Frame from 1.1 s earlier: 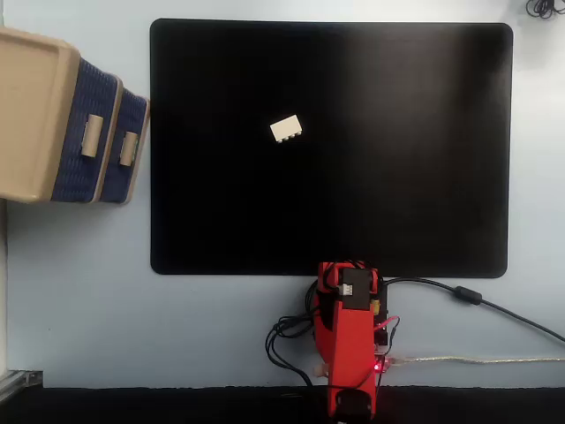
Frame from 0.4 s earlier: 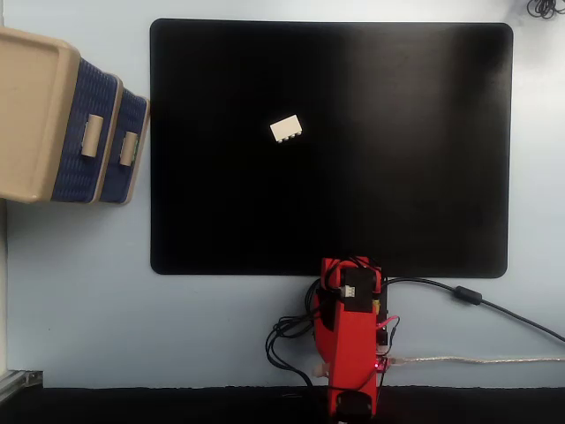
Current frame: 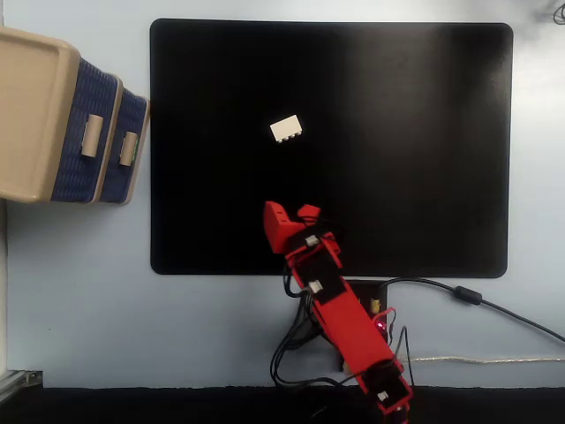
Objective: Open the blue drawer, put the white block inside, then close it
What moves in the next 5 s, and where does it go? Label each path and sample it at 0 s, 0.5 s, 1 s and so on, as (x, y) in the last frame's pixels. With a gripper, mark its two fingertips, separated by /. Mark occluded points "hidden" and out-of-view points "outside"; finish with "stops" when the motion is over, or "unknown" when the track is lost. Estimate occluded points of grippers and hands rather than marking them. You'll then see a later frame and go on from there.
white block: (286, 128) (286, 128) (286, 128) (286, 128) (286, 128) (286, 128) (286, 128) (286, 128) (286, 128) (277, 129) (231, 134)
blue drawer with beige handle: (90, 138) (90, 138) (90, 138) (90, 138) (125, 146) (149, 153) stops
gripper: (289, 209)/(266, 208) (188, 162)/(175, 155) (154, 155)/(143, 148) (134, 152)/(125, 147) (160, 168)/(157, 166) (208, 179)/(201, 173) (272, 156)/(264, 134) (299, 145)/(292, 125) (298, 145)/(291, 128) (289, 127)/(284, 116) (164, 156)/(153, 147)

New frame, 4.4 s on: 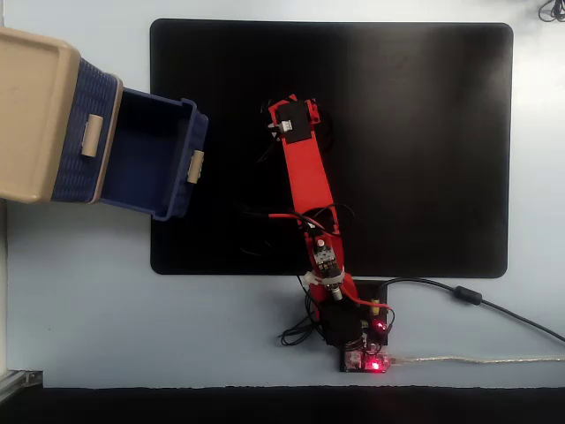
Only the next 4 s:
white block: (286, 128) (240, 133) (194, 138) (166, 141) (160, 140) (150, 137) hidden hidden hidden
blue drawer with beige handle: (153, 154) (153, 154) (153, 154) (153, 154) (147, 152) (122, 145) (90, 138) stops
gripper: (291, 133)/(286, 123) (176, 153)/(165, 143) (171, 152)/(159, 138) (255, 178)/(229, 171) (232, 169)/(209, 163) (167, 157)/(143, 152) (209, 148)/(185, 138) (350, 234)/(325, 234) (349, 283)/(327, 281)

